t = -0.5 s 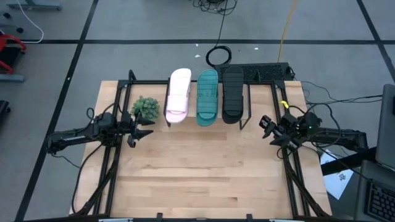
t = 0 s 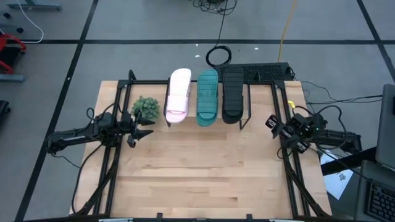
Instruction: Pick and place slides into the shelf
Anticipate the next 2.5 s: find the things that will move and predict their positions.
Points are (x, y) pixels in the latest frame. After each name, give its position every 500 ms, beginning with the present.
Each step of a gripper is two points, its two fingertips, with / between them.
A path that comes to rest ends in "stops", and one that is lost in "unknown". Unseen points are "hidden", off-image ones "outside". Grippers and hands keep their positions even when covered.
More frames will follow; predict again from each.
robot's right gripper: (276, 144)/(269, 139) (254, 149)/(250, 144) (249, 138)/(247, 132) stops

